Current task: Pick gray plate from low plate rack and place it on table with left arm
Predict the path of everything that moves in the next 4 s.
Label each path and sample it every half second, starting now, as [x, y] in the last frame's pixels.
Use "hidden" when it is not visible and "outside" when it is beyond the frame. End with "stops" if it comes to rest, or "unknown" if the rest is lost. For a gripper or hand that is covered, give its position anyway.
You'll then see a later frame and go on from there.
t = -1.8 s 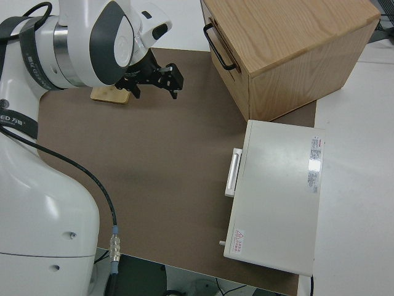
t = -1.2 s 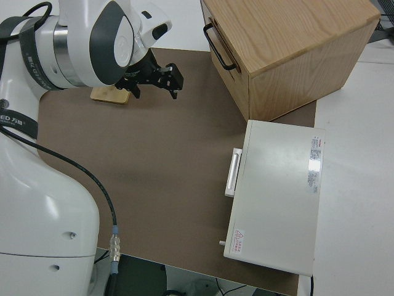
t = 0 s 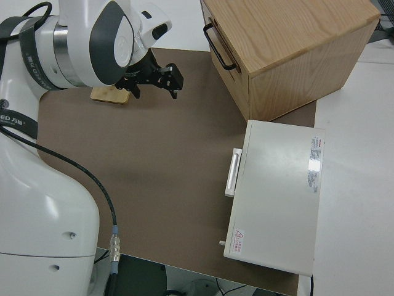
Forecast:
gray plate: hidden hidden [29, 148] [32, 150] [36, 153] [38, 154] stops

